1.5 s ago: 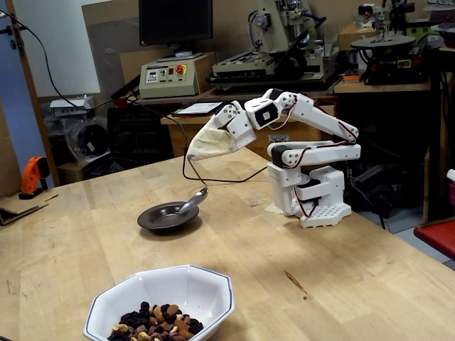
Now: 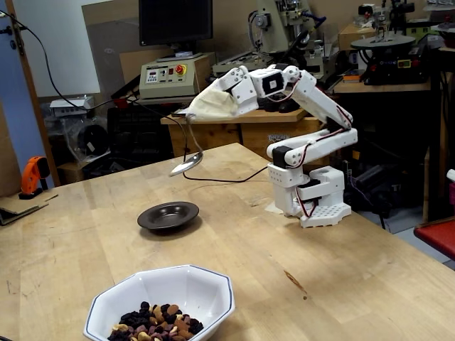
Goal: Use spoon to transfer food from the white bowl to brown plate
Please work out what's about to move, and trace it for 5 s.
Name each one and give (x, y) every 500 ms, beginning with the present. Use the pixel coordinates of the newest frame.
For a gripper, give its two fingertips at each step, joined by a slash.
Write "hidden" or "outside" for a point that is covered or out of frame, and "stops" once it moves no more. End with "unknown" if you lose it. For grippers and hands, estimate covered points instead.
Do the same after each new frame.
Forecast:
bent metal spoon: (191, 156) (195, 171) (200, 186) (189, 197) (187, 216) (187, 223) (183, 232) (175, 247) (168, 258) stops
white taped gripper: (188, 118)/(185, 114) (188, 134)/(185, 130) (189, 150)/(185, 146) (174, 161)/(169, 157) (169, 183)/(165, 179) (169, 191)/(165, 188) (165, 200)/(161, 196) (156, 215)/(152, 212) (149, 227)/(145, 223) (152, 224)/(148, 220) (155, 221)/(151, 217)

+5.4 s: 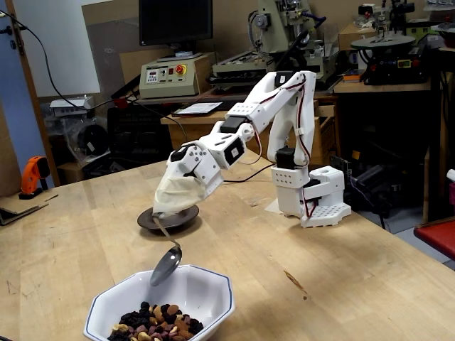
bent metal spoon: (167, 256) (169, 261) (172, 265) (175, 267) (177, 267) (177, 268) (176, 285) (172, 289) (171, 290) (169, 292) (167, 294)
white taped gripper: (157, 218)/(154, 215) (158, 224)/(154, 220) (158, 229)/(154, 226) (161, 234)/(157, 230) (165, 236)/(160, 233) (165, 237)/(161, 233) (164, 254)/(159, 250) (161, 258)/(156, 254) (160, 260)/(156, 256) (159, 261)/(154, 258) (157, 263)/(153, 260)

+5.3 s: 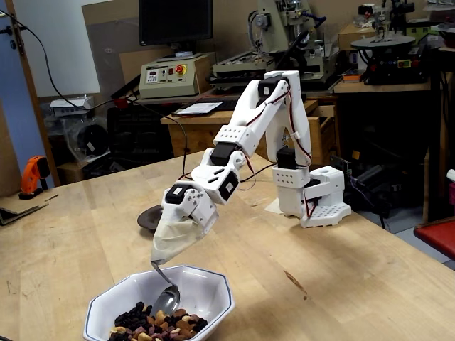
bent metal spoon: (166, 296) (166, 296) (179, 288) (176, 293) (173, 294) (170, 296) (165, 294) (157, 290) (153, 287) (152, 284) (147, 279)
small portion of raisins and nuts: (144, 312) (144, 312) (148, 314) (147, 313) (146, 312) (145, 312) (141, 309) (137, 305) (134, 302) (134, 301) (132, 295)
white taped gripper: (156, 264)/(152, 261) (156, 264)/(152, 261) (171, 254)/(166, 250) (169, 258)/(165, 254) (168, 260)/(163, 256) (166, 261)/(162, 258) (161, 258)/(157, 254) (154, 253)/(150, 249) (150, 250)/(146, 246) (150, 247)/(147, 242) (148, 240)/(145, 235)

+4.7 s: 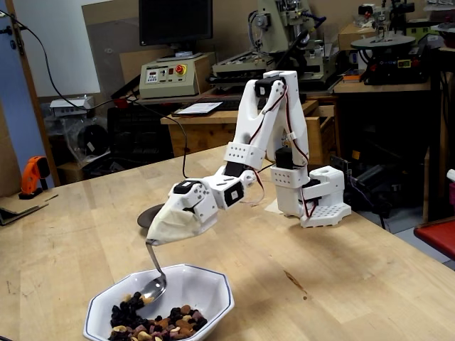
bent metal spoon: (151, 283) (144, 276) (144, 276) (144, 276) (131, 259) (115, 238) (99, 216) (103, 192) (110, 182) (121, 181) (133, 181)
small portion of raisins and nuts: (134, 300) (131, 291) (131, 291) (131, 291) (117, 272) (101, 249) (84, 225) (90, 198) (99, 188) (110, 187) (122, 187)
white taped gripper: (151, 244)/(147, 240) (146, 237)/(144, 232) (146, 237)/(144, 232) (146, 237)/(144, 232) (135, 221)/(133, 217) (122, 202)/(119, 198) (108, 183)/(106, 178) (114, 161)/(112, 157) (119, 154)/(118, 149) (129, 153)/(127, 149) (139, 154)/(138, 150)

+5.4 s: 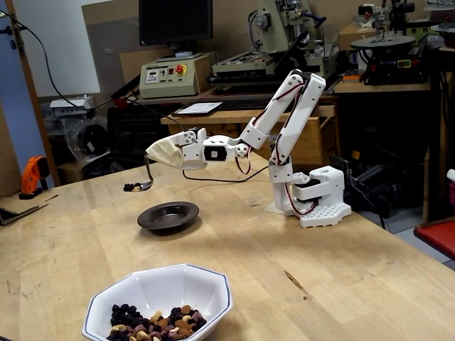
bent metal spoon: (142, 181) (150, 185) (152, 183) (156, 189) (162, 198) (166, 202) (169, 207) (171, 207) (172, 202) (173, 197) (173, 196)
small portion of raisins and nuts: (132, 188) (140, 191) (142, 188) (146, 196) (153, 206) (157, 210) (162, 215) (164, 216) (162, 216) stops
white taped gripper: (148, 156)/(146, 151) (155, 159)/(154, 155) (157, 157)/(156, 152) (159, 164)/(158, 160) (162, 173)/(161, 169) (165, 178)/(164, 174) (168, 183)/(167, 179) (169, 184)/(168, 179) (170, 180)/(168, 176) stops

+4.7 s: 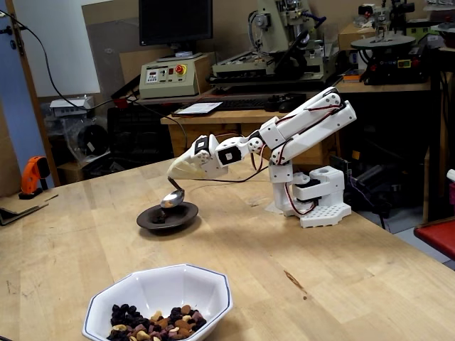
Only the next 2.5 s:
bent metal spoon: (173, 196) (172, 197) (166, 204) (159, 190) (149, 166) (163, 199)
white taped gripper: (170, 178)/(168, 174) (169, 179)/(167, 175) (166, 186)/(164, 183) (161, 170)/(159, 166) (159, 141)/(157, 137) (166, 167)/(164, 163)

